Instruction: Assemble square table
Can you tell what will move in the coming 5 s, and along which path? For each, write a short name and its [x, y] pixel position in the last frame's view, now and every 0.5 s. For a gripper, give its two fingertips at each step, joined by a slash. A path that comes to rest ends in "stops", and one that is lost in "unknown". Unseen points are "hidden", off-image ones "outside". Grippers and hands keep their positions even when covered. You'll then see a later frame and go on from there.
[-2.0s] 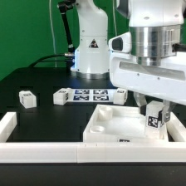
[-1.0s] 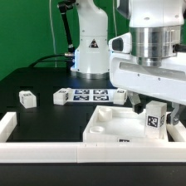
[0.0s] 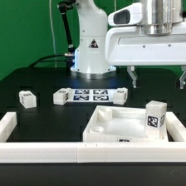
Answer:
white table leg with tags: [121, 96] [121, 96] [121, 96] [121, 96] [121, 96] [121, 96] [122, 96] [122, 96] [119, 90] [116, 79] [113, 77]
gripper: [142, 87]/[176, 87] [121, 93]/[150, 95] [115, 92]/[142, 95] [100, 88]/[123, 93] [106, 88]/[129, 93] [115, 94]/[137, 99] [113, 94]/[134, 98] [118, 95]/[128, 97] [118, 95]/[127, 96] [111, 77]/[122, 79] [110, 82]/[122, 83]

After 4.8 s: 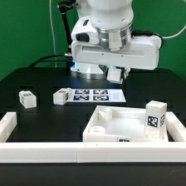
white table leg with tags: [155, 121] [155, 121] [155, 121] [155, 121] [156, 121] [156, 121] [156, 120] [155, 117] stops
white table leg with tags: [115, 76] [110, 80] [112, 83] [104, 88] [102, 96] [101, 104] [99, 111] [99, 114] stops
gripper: [111, 76]/[122, 77] [104, 79]/[117, 80] [108, 80]/[122, 79] [92, 85]/[108, 85] [93, 102]/[108, 102] [93, 103]/[107, 104] [92, 109]/[107, 110] [93, 112]/[107, 113] [85, 113]/[115, 115] [83, 114]/[115, 116] [82, 108]/[116, 109]

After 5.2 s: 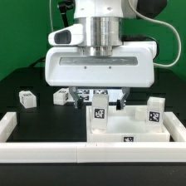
white square tabletop: [126, 124] [126, 124] [117, 122] [117, 122] [117, 122] [117, 122] [117, 122] [117, 123] [121, 124] [127, 125] [128, 125]
white table leg with tags: [155, 117] [157, 115] [153, 109] [154, 107] [153, 107] [153, 107] [153, 107] [154, 108] [157, 111] [162, 115] [162, 115]
white table leg with tags: [100, 114] [102, 114] [108, 117] [117, 118] [121, 118] [120, 118] [121, 118] [115, 118] [110, 119] stops
gripper: [83, 108]/[116, 109] [93, 109]/[108, 110] [100, 111]/[110, 115] [112, 111]/[113, 116] [115, 110]/[119, 117] [114, 110]/[140, 115] [108, 113]/[140, 116] [115, 114]/[129, 115] [100, 114]/[111, 117] [109, 114]/[116, 118] [110, 115]/[114, 119]

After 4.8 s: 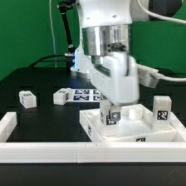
white square tabletop: [127, 125] [129, 126] [129, 126] [129, 126] [130, 126] [131, 126] [133, 127] stops
white table leg with tags: [162, 115] [163, 116] [163, 116] [163, 116] [164, 117] [164, 117] [165, 118] stops
gripper: [110, 114]/[114, 119] [109, 112]/[132, 118] [98, 115]/[132, 116] [98, 116]/[119, 117] [98, 115]/[117, 117] [108, 113]/[113, 119] [110, 113]/[105, 119] [114, 112]/[111, 121] [106, 113]/[122, 121] [98, 115]/[129, 119] [94, 115]/[129, 117]

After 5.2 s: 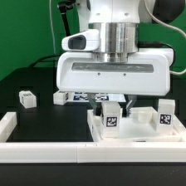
white square tabletop: [134, 128] [135, 128] [139, 129] stops
white table leg with tags: [166, 119] [166, 119] [169, 122] stops
gripper: [101, 115]/[122, 116] [105, 114]/[116, 118] [112, 115]/[113, 120] [110, 113]/[116, 123] [102, 113]/[124, 123] [99, 116]/[129, 122] [102, 117]/[114, 121] [102, 116]/[105, 121] [105, 116]/[102, 121] [106, 115]/[100, 120] [118, 99]/[109, 108]

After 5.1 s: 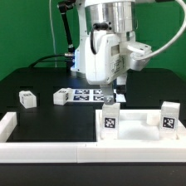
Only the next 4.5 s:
white square tabletop: [139, 129] [139, 129] [139, 129] [139, 129] [139, 129] [139, 129] [139, 129] [139, 129] [131, 126] [124, 123]
white table leg with tags: [169, 122] [169, 122] [169, 122] [169, 122] [169, 122] [169, 122] [169, 122] [168, 122] [164, 117] [159, 111]
white table leg with tags: [110, 122] [110, 122] [110, 122] [110, 122] [110, 122] [110, 122] [110, 122] [109, 122] [110, 119] [112, 116]
gripper: [120, 95]/[112, 103] [119, 97]/[111, 106] [140, 92]/[138, 101] [142, 94]/[141, 104] [127, 105]/[127, 113] [131, 112]/[133, 120] [131, 115]/[132, 118] [131, 116]/[131, 117] [131, 116]/[131, 117] [104, 110]/[105, 110]

